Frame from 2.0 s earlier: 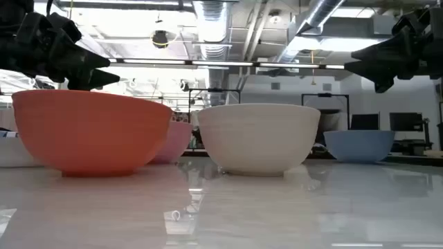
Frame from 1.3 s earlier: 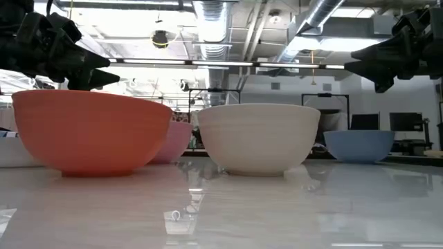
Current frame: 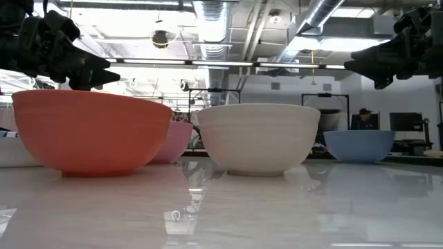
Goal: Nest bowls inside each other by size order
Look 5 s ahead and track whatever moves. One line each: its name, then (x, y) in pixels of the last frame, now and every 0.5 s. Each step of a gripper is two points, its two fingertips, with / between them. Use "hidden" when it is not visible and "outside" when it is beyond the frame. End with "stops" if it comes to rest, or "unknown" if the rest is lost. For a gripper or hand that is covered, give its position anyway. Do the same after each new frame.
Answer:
robot's left gripper: (118, 75)/(108, 65) (118, 72)/(109, 62) (118, 41)/(106, 19) (115, 27)/(104, 3) (104, 31)/(91, 4) (105, 41)/(92, 16) (106, 42)/(94, 18) (105, 43)/(93, 19) (105, 44)/(93, 21) (101, 48)/(89, 25) (103, 51)/(91, 30)
robot's right gripper: (350, 61)/(343, 70) (349, 49)/(343, 64) (354, 21)/(346, 39) (349, 11)/(341, 28) (414, 79)/(405, 93) outside outside outside outside outside outside

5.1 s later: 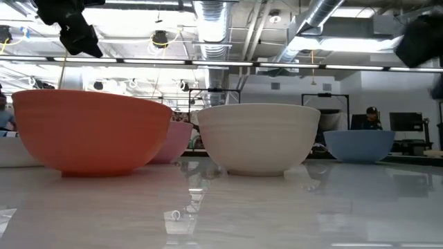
blue-patterned white paper bowl: hidden (374, 63) (284, 61) (269, 95) hidden hidden hidden hidden hidden hidden hidden
robot's left gripper: (102, 54)/(92, 35) (102, 59)/(93, 44) (106, 60)/(98, 48) (105, 60)/(99, 47) (105, 61)/(100, 47) (101, 72)/(96, 59) (101, 72)/(96, 59) (92, 93)/(86, 88) (96, 111)/(81, 111) (91, 132)/(74, 131) (78, 151)/(60, 150)
robot's right gripper: outside (378, 37)/(378, 37) (313, 47)/(314, 47) (301, 84)/(301, 84) (300, 112)/(300, 112) (302, 129)/(303, 130) (304, 128)/(310, 134) stops

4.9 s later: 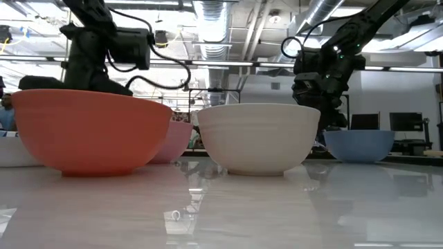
blue-patterned white paper bowl: (25, 149) (25, 147) (28, 141) (39, 116) (90, 83) (158, 38) (202, 25) (210, 33) (208, 34) (210, 41) (213, 40)
robot's left gripper: (82, 147)/(61, 146) (68, 152)/(65, 152) (70, 140)/(70, 140) (80, 110)/(79, 110) (105, 78)/(105, 78) (169, 27)/(169, 27) (192, 12)/(192, 12) (189, 23)/(189, 23) (184, 35)/(184, 35) (188, 43)/(188, 43) (190, 43)/(191, 43)
robot's right gripper: (303, 129)/(308, 136) (302, 129)/(308, 136) (299, 128)/(305, 135) (298, 127)/(303, 134) (277, 115)/(281, 122) (253, 72)/(255, 78) (259, 28)/(263, 32) (271, 21)/(273, 26) (251, 24)/(254, 28) (242, 24)/(247, 30) (243, 28)/(249, 34)

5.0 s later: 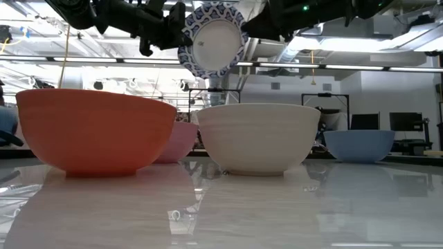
blue-patterned white paper bowl: (213, 40) (214, 42) (227, 70) (239, 98) (274, 102) (286, 85) (290, 101) (290, 111) (282, 115) (272, 121) hidden
robot's left gripper: (190, 43)/(191, 43) (190, 45)/(190, 45) (190, 54)/(194, 53) (186, 66)/(196, 64) (187, 65)/(196, 62) (186, 70)/(195, 66) (185, 71)/(195, 67) (185, 72)/(195, 68) (185, 72)/(195, 67) (185, 73)/(195, 68) (183, 77)/(192, 73)
robot's right gripper: (243, 28)/(249, 34) (246, 34)/(247, 36) (248, 41)/(248, 42) (267, 78)/(267, 78) (292, 76)/(292, 77) (323, 50)/(323, 50) (326, 73)/(326, 73) (327, 92)/(327, 92) (319, 100)/(319, 100) (306, 99)/(306, 99) (299, 110)/(300, 111)

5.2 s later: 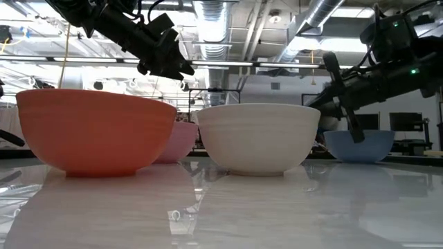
robot's left gripper: (183, 77)/(192, 73) (182, 78)/(191, 75) (180, 82)/(188, 80) (180, 85)/(188, 81) (179, 86)/(186, 84) (146, 98)/(149, 100) (109, 109)/(113, 118) (92, 120)/(96, 128) (95, 126)/(98, 130) (94, 135)/(94, 135) (130, 107)/(130, 107)
robot's right gripper: (299, 109)/(300, 112) (299, 111)/(304, 123) (305, 127)/(312, 138) (309, 120)/(316, 132) (323, 131)/(329, 142) (329, 101)/(329, 113) (323, 75)/(322, 85) (326, 80)/(326, 90) (326, 80)/(326, 90) (329, 78)/(328, 88) (323, 83)/(325, 91)

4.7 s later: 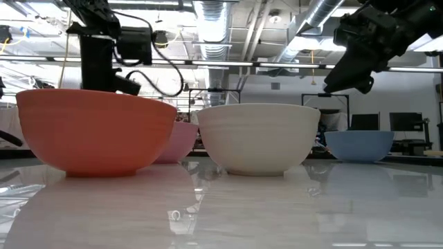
orange bowl: hidden (149, 76) (190, 40) (215, 63) (227, 70) (230, 66) (233, 62) (248, 73) (262, 85) (277, 96) (276, 105)
robot's left gripper: (101, 131)/(101, 131) (150, 82)/(150, 82) (184, 54)/(184, 54) (205, 85)/(205, 85) (212, 82)/(212, 82) (214, 82)/(214, 82) (217, 80)/(217, 80) (228, 75)/(224, 82) (235, 43)/(231, 64) outside outside
robot's right gripper: (327, 80)/(326, 89) (318, 81)/(321, 89) (297, 44)/(301, 48) (285, 60)/(291, 62) (260, 48)/(268, 49) (246, 42)/(259, 44) (248, 56)/(254, 56) (253, 64)/(253, 64) (276, 78)/(277, 78) (287, 110)/(287, 110) (288, 127)/(288, 128)

